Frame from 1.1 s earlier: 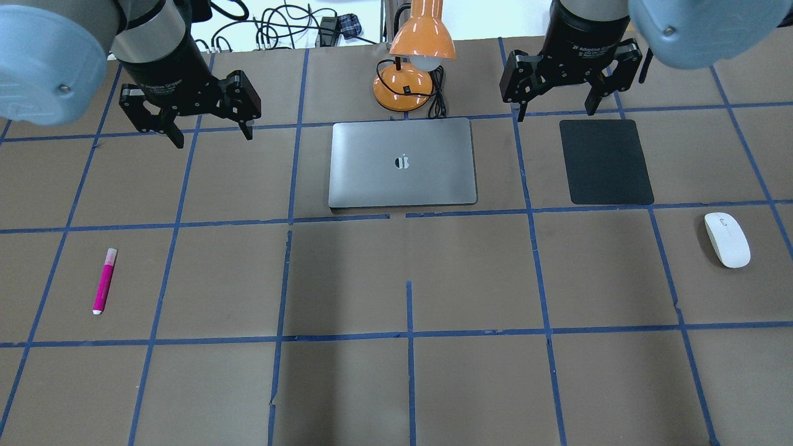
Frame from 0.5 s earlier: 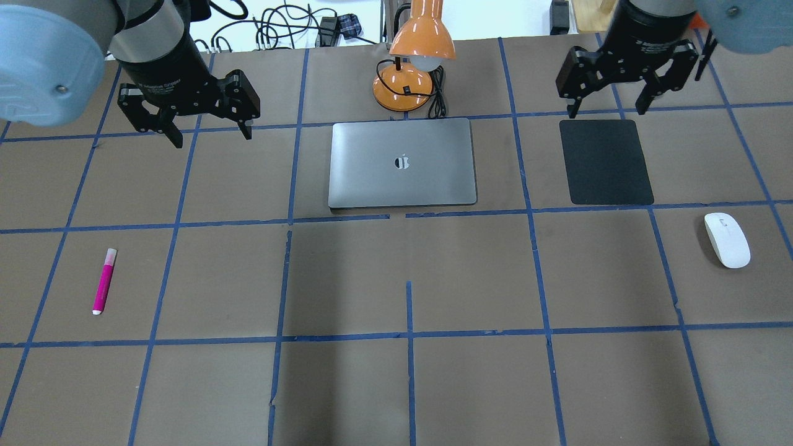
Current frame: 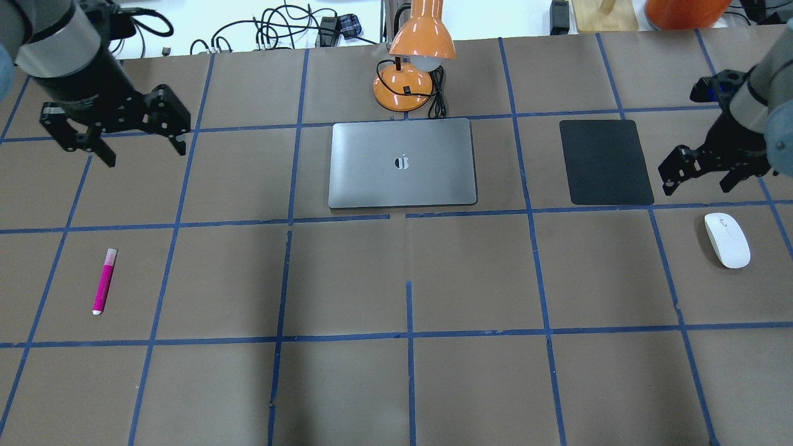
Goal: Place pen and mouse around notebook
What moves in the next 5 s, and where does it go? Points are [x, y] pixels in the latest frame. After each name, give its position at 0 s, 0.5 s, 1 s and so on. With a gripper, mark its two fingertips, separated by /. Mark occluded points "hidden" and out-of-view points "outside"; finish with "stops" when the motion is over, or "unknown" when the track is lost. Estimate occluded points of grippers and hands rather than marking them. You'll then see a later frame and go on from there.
pink marker pen: [104, 281] [104, 281] [104, 281] [104, 281] [105, 280] [127, 271] [194, 252] [291, 236] [335, 246] [375, 258] [406, 266]
white computer mouse: [727, 239] [727, 240] [724, 242] [725, 242] [730, 227] [699, 189] [628, 155] [606, 158] stops
robot's left gripper: [122, 161]/[186, 151] [54, 218]/[107, 211] [77, 262]/[120, 262] [92, 276]/[127, 275] [106, 276]/[115, 276] [117, 269]/[126, 267] [186, 247]/[194, 242] [280, 236]/[285, 229] [363, 242]/[365, 234] [396, 265]/[398, 257] [396, 271]/[402, 251]
robot's right gripper: [666, 188]/[720, 185] [695, 240]/[740, 233] [708, 247]/[753, 237] [708, 244]/[753, 235] [712, 237]/[740, 231] [693, 183]/[724, 178] [600, 151]/[629, 150] [585, 156]/[620, 155] [595, 128]/[642, 126] [573, 107]/[629, 100] [576, 111]/[644, 104]

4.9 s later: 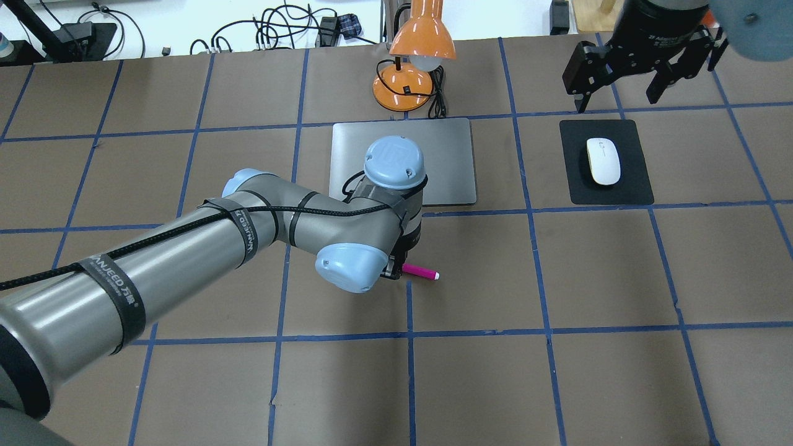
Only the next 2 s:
robot's left gripper: [397, 270]/[401, 258] [370, 255]/[392, 216] [252, 207]/[309, 184] [182, 176]/[247, 169] [176, 171]/[241, 164]
robot's right gripper: [579, 108]/[644, 100] [546, 115]/[613, 114] stops

